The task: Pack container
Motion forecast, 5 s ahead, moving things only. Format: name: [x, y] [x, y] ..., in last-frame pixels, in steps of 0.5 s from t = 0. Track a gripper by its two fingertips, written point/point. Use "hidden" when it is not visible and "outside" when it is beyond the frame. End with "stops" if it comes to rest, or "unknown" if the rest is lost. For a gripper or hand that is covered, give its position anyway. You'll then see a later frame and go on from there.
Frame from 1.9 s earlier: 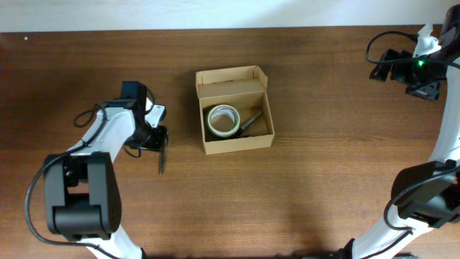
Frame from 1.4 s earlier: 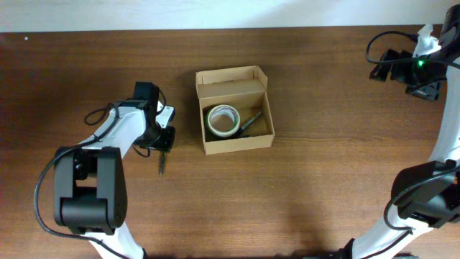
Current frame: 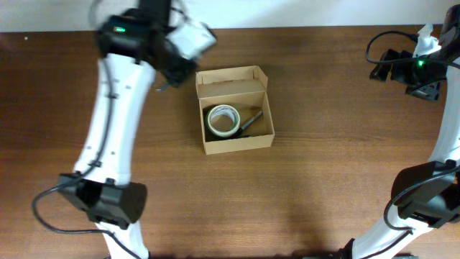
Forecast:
dark pen: [180, 81] [202, 98] [224, 116] [238, 129] [239, 133] stops
robot's left gripper: [192, 68]/[192, 68] [249, 102]/[249, 102] [247, 120]/[247, 120] [246, 127]/[246, 128] [242, 121]/[247, 133] [201, 61]/[216, 78] [68, 56]/[72, 55] [135, 71]/[135, 71] [187, 89]/[187, 89] [190, 96]/[190, 96] [202, 88]/[203, 88]
robot's right gripper: [371, 76]/[404, 89] [371, 76]/[405, 89] [371, 76]/[405, 89] [371, 76]/[405, 89] [371, 76]/[405, 89] [376, 58]/[409, 71] [387, 56]/[388, 56] [334, 70]/[335, 70] [292, 87]/[293, 87] [287, 89]/[287, 89] [278, 87]/[278, 87]

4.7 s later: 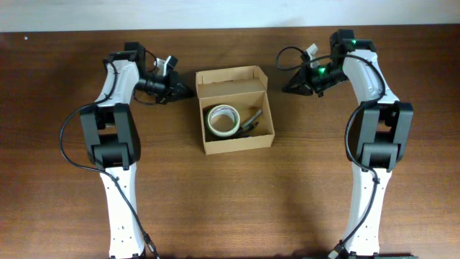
cardboard box with hinged lid: [235, 110] [235, 104] [235, 98] [235, 99] [236, 113] [236, 121] stops
robot's left gripper: [194, 93]/[194, 93] [206, 82]/[206, 82] [208, 58]/[208, 58] [207, 59]/[207, 59] [200, 66]/[200, 66] [205, 91]/[205, 91] [199, 111]/[199, 111] [210, 131]/[210, 131] [205, 111]/[205, 111] [120, 43]/[126, 44] [91, 123]/[105, 123]
robot's right gripper: [284, 90]/[284, 90] [270, 87]/[270, 87] [265, 76]/[265, 76] [268, 56]/[268, 56] [269, 70]/[269, 70] [279, 93]/[279, 93] [280, 113]/[280, 113] [270, 138]/[270, 138] [268, 111]/[268, 111] [323, 58]/[323, 58] [396, 162]/[402, 161]

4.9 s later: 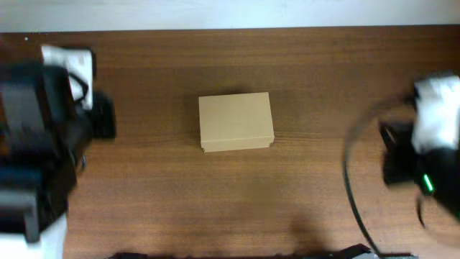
robot's left gripper: [90, 99]/[100, 99] [84, 167]/[133, 166] [86, 170]/[134, 168] [86, 170]/[134, 168] [86, 170]/[134, 169] [86, 170]/[134, 169] [86, 170]/[134, 169] [86, 170]/[134, 169] [85, 171]/[134, 170] [67, 144]/[118, 135] [89, 156]/[133, 148]
robot's right gripper: [382, 130]/[387, 129] [388, 208]/[446, 204] [389, 207]/[448, 204] [393, 200]/[453, 199] [396, 150]/[445, 168] [362, 160]/[399, 176] [352, 167]/[387, 181] stops

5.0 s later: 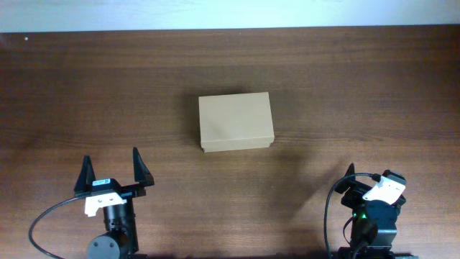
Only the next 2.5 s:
robot's left gripper: [89, 156]/[133, 148] [104, 164]/[145, 158] stops

